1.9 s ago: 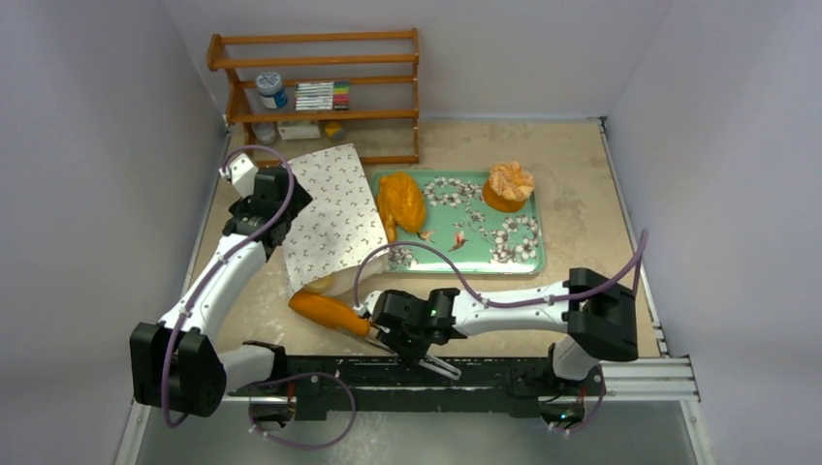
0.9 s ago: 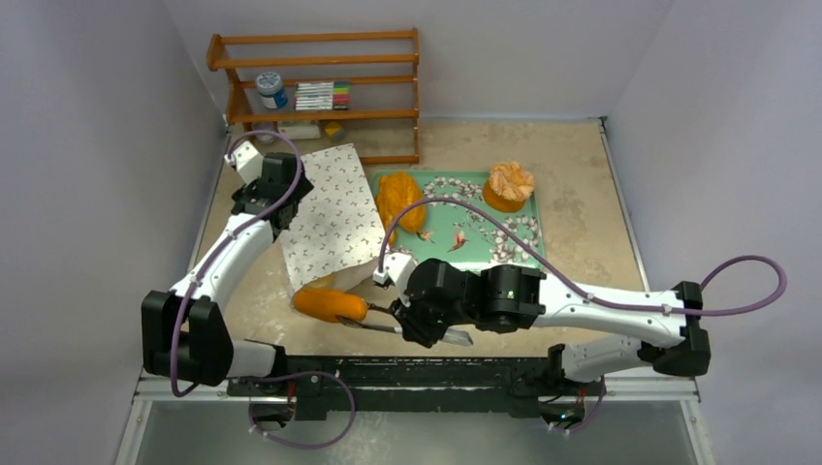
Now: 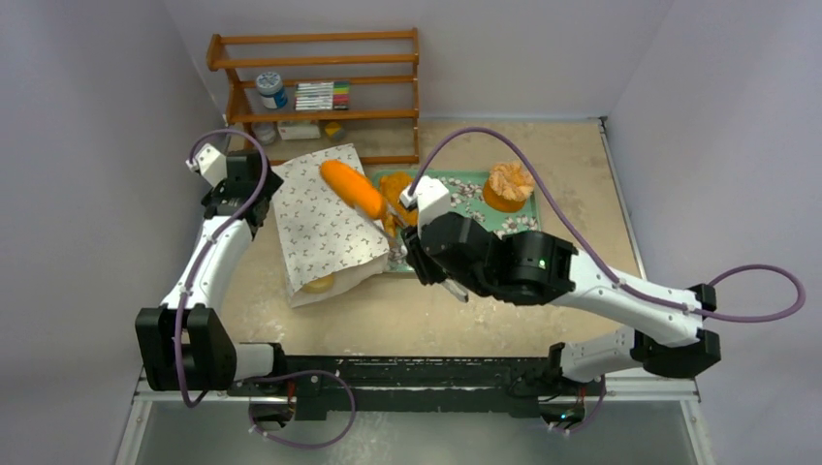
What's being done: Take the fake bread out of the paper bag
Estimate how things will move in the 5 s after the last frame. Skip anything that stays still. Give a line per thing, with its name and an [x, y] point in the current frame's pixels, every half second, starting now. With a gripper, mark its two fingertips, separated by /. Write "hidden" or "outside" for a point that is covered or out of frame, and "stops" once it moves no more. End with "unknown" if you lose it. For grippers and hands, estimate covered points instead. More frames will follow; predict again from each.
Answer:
long orange bread loaf: [352, 188] [422, 153] [438, 186] [437, 192] [437, 197] [437, 200] stops
metal tongs: [419, 248] [446, 212] [451, 232] [449, 241] [448, 249] [441, 266] [438, 282] [438, 289] [435, 289] [429, 286] [398, 264]
robot's left gripper: [241, 210]/[266, 182] [240, 206]/[265, 177] [245, 213]/[270, 184] [247, 214]/[272, 185] [249, 213]/[274, 184] [249, 214]/[275, 185] [251, 216]/[276, 188] [252, 220]/[277, 191] [251, 218]/[276, 189] [264, 211]/[290, 185] [302, 181]/[332, 163]
robot's right gripper: [410, 254]/[422, 245] [440, 214]/[452, 212] [444, 231]/[455, 231] [438, 248]/[450, 249] [436, 259]/[453, 260] [437, 259]/[455, 260] [434, 261]/[454, 263] [433, 279]/[453, 281] [439, 288]/[453, 289] [436, 286]/[436, 286] [402, 261]/[402, 261]

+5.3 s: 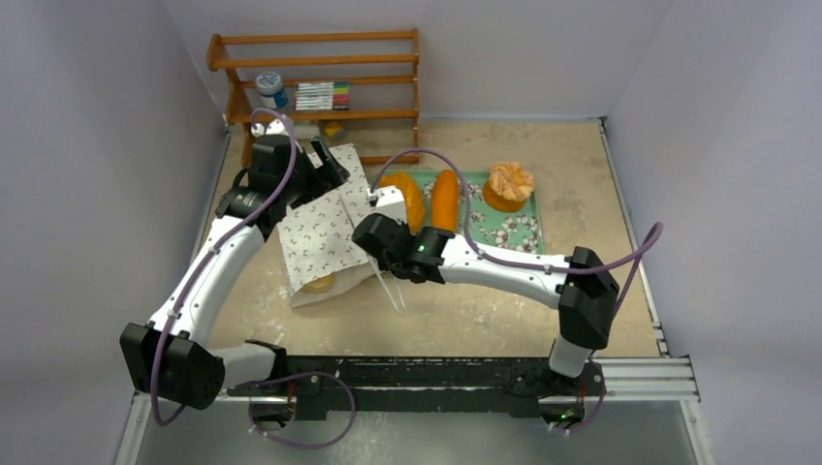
metal tongs: [379, 250] [366, 238] [367, 232] [367, 226] [367, 220] [366, 212] [365, 204] [364, 203] [362, 203] [361, 203] [376, 208]
robot's left gripper: [317, 189]/[347, 173] [318, 197]/[346, 184] [333, 196]/[334, 195] [316, 191]/[318, 191] [318, 182]/[319, 181] [323, 172]/[324, 171] [324, 165]/[325, 164] [325, 166]/[326, 165] [327, 166]/[328, 165] [327, 166]/[329, 165] [311, 157]/[325, 146]
robot's right gripper: [388, 250]/[388, 250] [373, 232]/[373, 232] [382, 224]/[382, 224] [406, 209]/[406, 209] [385, 208]/[408, 203] [376, 220]/[415, 204] [366, 248]/[400, 229] [369, 234]/[401, 221] [366, 229]/[392, 216] [372, 227]/[387, 219] [376, 224]/[391, 216]

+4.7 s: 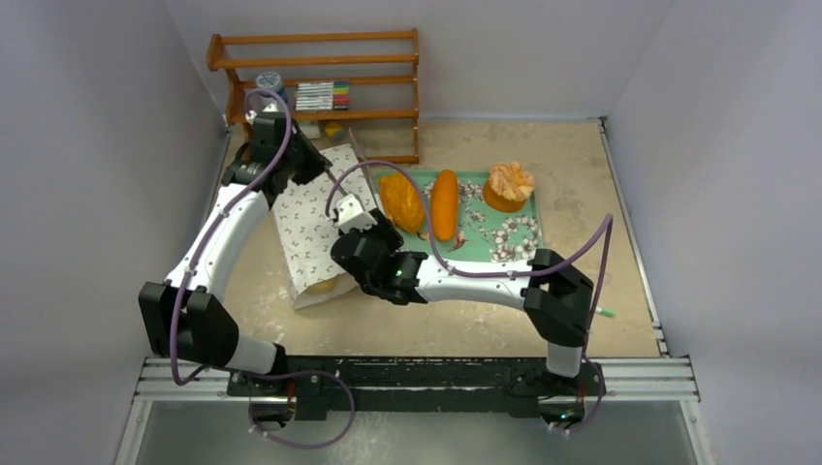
metal tongs: [361, 203] [382, 212] [395, 232] [390, 281] [391, 323] [393, 338] [388, 322] [371, 303] [362, 298] [356, 295] [351, 293]
robot's left gripper: [326, 166]/[330, 164] [304, 151]/[319, 139] [282, 158]/[297, 146] [287, 183]/[301, 173] [286, 189]/[300, 179] [285, 190]/[298, 181] [288, 199]/[301, 190] [290, 197]/[302, 189] [292, 201]/[304, 193] [296, 211]/[307, 204] [298, 214]/[308, 207]
robot's right gripper: [372, 227]/[387, 219] [378, 224]/[394, 216] [395, 246]/[412, 235] [415, 304]/[426, 288] [423, 346]/[429, 328] [412, 358]/[420, 342] [400, 338]/[410, 324] [387, 318]/[397, 306] [380, 319]/[390, 307] [373, 314]/[384, 302] [369, 310]/[380, 299]

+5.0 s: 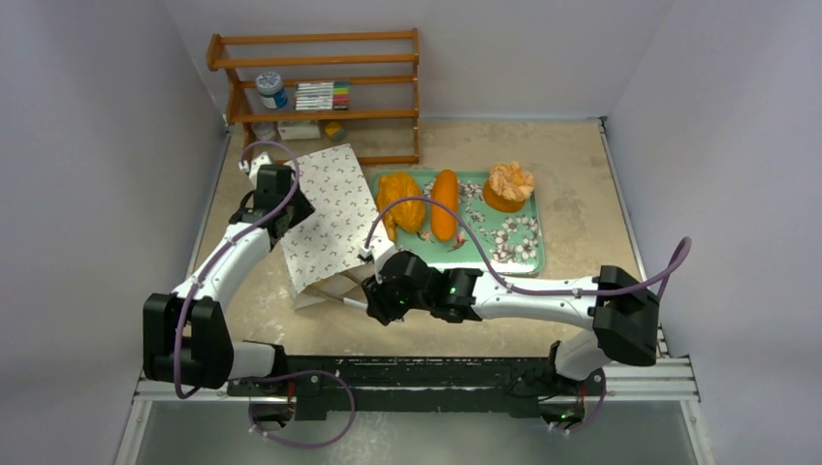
small round bun: [317, 275] [317, 275] [317, 275] [322, 280] [321, 279] [321, 279] [330, 287] [339, 296] [347, 303] [359, 262] [420, 227]
metal tongs: [351, 293] [351, 293] [351, 294] [349, 300] [347, 299] [347, 299] [361, 308] [377, 317] [390, 326] [393, 294] [434, 262]
robot's right gripper: [369, 310]/[380, 299] [371, 308]/[382, 297] [369, 319]/[379, 308] [365, 326]/[376, 315] [361, 322]/[377, 306] [352, 318]/[370, 300] [360, 319]/[368, 311] [380, 329]/[388, 319] [395, 337]/[402, 326] [400, 311]/[410, 302] [444, 263]/[457, 262]

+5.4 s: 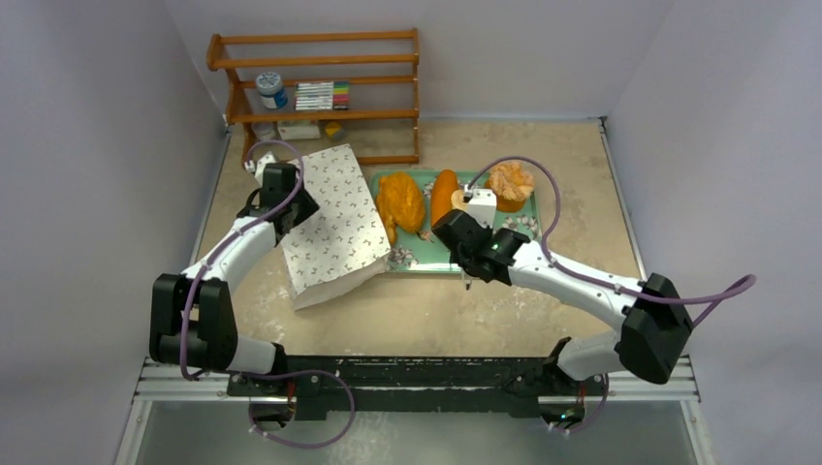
small round bun: [465, 200] [471, 212] [471, 220] [470, 223] [472, 220] [473, 225] [473, 230] [473, 233] stops
metal tongs: [465, 238] [465, 251] [464, 256] [464, 259] [467, 253] [469, 256] [470, 260] [471, 263] [473, 264] [471, 259] [463, 259]
robot's right gripper: [461, 249]/[472, 250] [458, 252]/[481, 255] [455, 257]/[481, 260] [449, 265]/[477, 269] [457, 262]/[473, 265] [460, 264]/[479, 268] stops

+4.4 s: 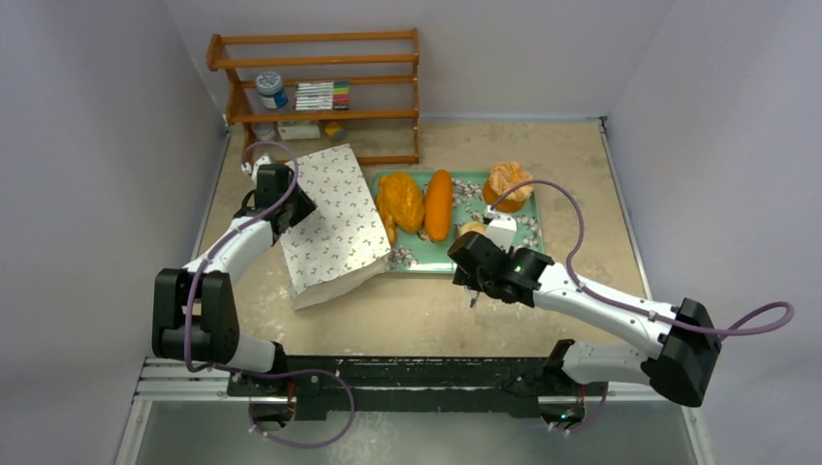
metal tongs: [473, 259] [464, 259] [456, 262] [426, 301] [391, 348] [373, 352] [358, 328] [351, 308] [348, 295] stops
robot's left gripper: [306, 210]/[313, 204] [306, 210]/[313, 204] [305, 210]/[313, 204] [308, 203]/[315, 197] [307, 198]/[314, 192] [301, 191]/[309, 185] [299, 192]/[307, 186] [299, 195]/[307, 189] [299, 198]/[307, 192] stops
robot's right gripper: [461, 273]/[483, 277] [461, 270]/[484, 275] [445, 269]/[468, 270] [422, 319]/[445, 308] [399, 367]/[416, 347] [376, 368]/[394, 350] [362, 345]/[380, 329] [350, 327]/[369, 313] [342, 312]/[360, 300] [345, 310]/[361, 300] [353, 307]/[367, 298]

